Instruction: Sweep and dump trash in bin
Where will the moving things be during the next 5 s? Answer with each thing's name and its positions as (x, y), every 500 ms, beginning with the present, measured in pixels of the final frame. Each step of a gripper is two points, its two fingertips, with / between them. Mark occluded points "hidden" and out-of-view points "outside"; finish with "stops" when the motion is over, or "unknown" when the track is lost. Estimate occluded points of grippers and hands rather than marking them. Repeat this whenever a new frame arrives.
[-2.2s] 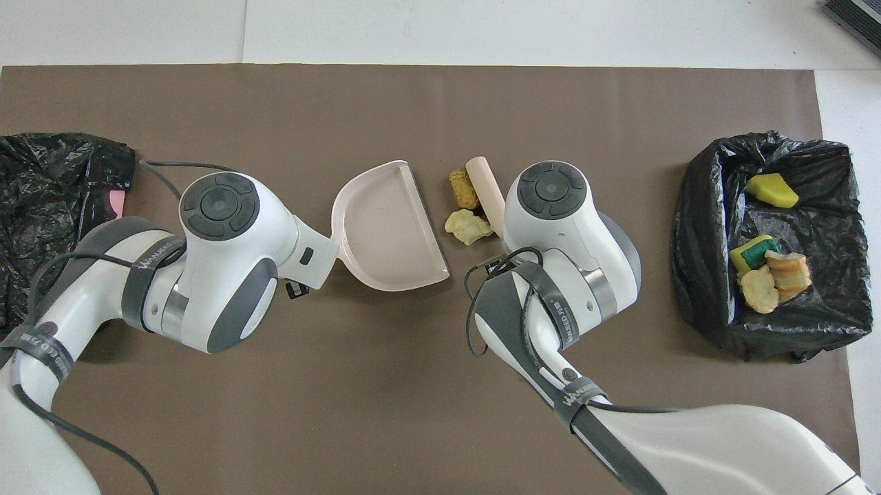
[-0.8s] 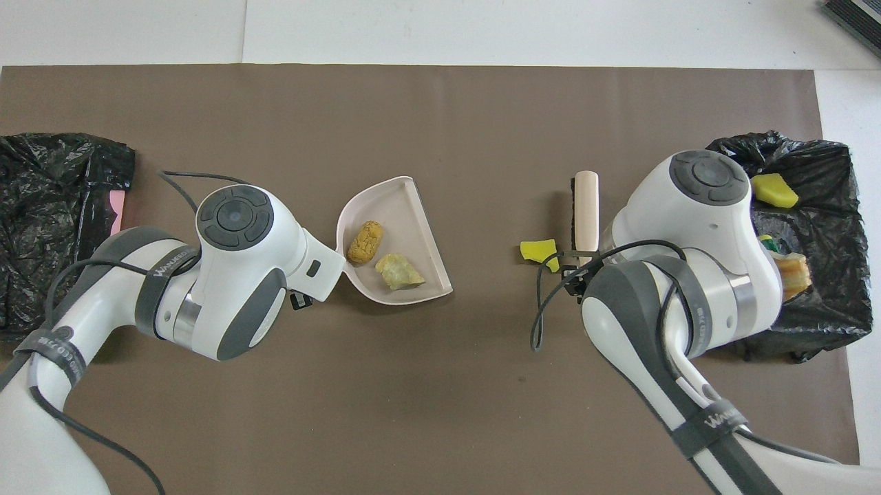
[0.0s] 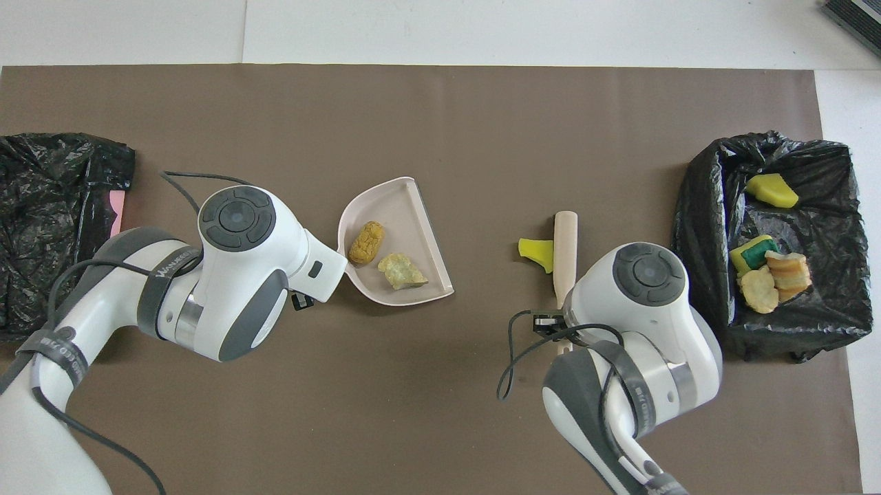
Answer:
pale pink dustpan: (379, 246) (389, 249) (380, 245) (307, 225) (228, 218) (139, 229) (51, 241) (0, 246) hidden hidden hidden
beige hand brush: (564, 296) (490, 301) (475, 297) (461, 322) (445, 346) (427, 368) (408, 390) (398, 403) stops
brown nugget: (366, 242) (375, 244) (363, 240) (289, 222) (245, 212) hidden hidden hidden hidden (0, 227) (6, 216)
pale yellow crumpled scrap: (402, 271) (409, 274) (395, 269) (330, 245) (292, 231) hidden hidden hidden hidden (7, 290) (20, 297)
bright yellow sponge piece: (538, 253) (448, 254) (396, 238) (325, 212) (284, 197) hidden hidden hidden hidden (4, 265) (2, 268)
robot's left gripper: (314, 284)/(308, 268) (317, 286)/(312, 269) (309, 282)/(303, 266) (243, 270)/(234, 254) (128, 268)/(114, 253) outside outside outside outside outside outside
robot's right gripper: (548, 340)/(533, 340) (471, 345)/(457, 347) (497, 334)/(483, 338) (513, 349)/(497, 352) (445, 421)/(428, 423) (405, 454)/(390, 455) (402, 449)/(386, 450) (418, 444)/(360, 445) (489, 388)/(424, 396) (610, 286)/(544, 300) (739, 236)/(665, 241)

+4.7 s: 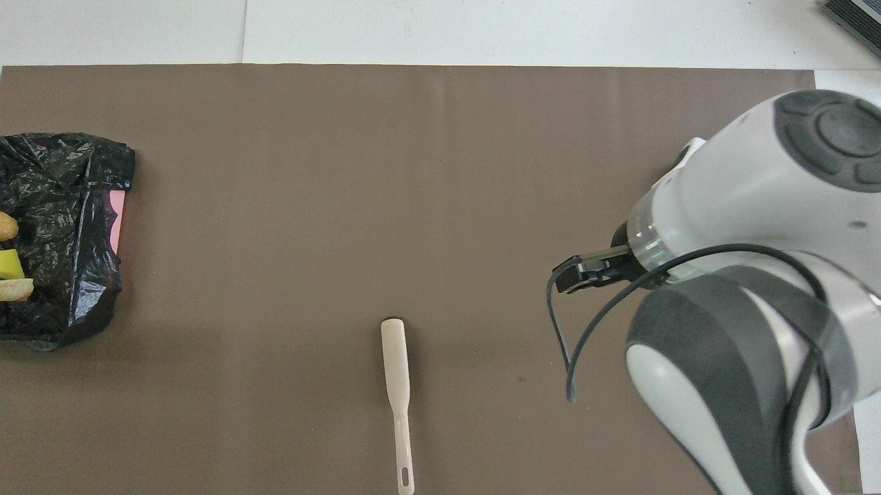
pale pink dustpan: hidden hidden hidden (117, 176) (276, 179) (343, 172) (394, 182) (410, 194) (408, 199) (408, 204) (409, 208)
brown nugget: (0, 227) (10, 208) (14, 202) (14, 202) hidden (14, 202) stops
pale yellow crumpled scrap: (7, 290) (29, 302) (37, 307) (37, 307) hidden hidden (37, 307) stops
robot's left gripper: outside outside outside outside (251, 269)/(229, 262) (342, 251)/(323, 247) (390, 263)/(372, 259) (401, 265)/(383, 262) (402, 268)/(384, 266) (406, 273)/(389, 271) (413, 268)/(368, 265)
robot's right gripper: (674, 257)/(606, 267) (790, 226)/(714, 224) (865, 226)/(786, 224) (879, 228)/(800, 224) (872, 228)/(792, 225) stops

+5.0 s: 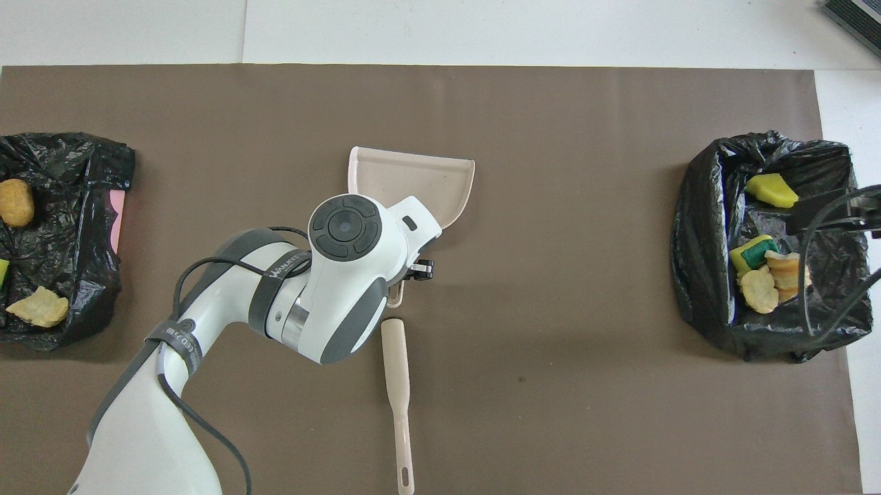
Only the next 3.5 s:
robot's left gripper: (413, 268)/(368, 264) (327, 246)/(268, 251) (219, 253)/(155, 254) (136, 251)/(66, 254) (78, 261)/(2, 258) outside (9, 251)/outside (39, 246)/outside

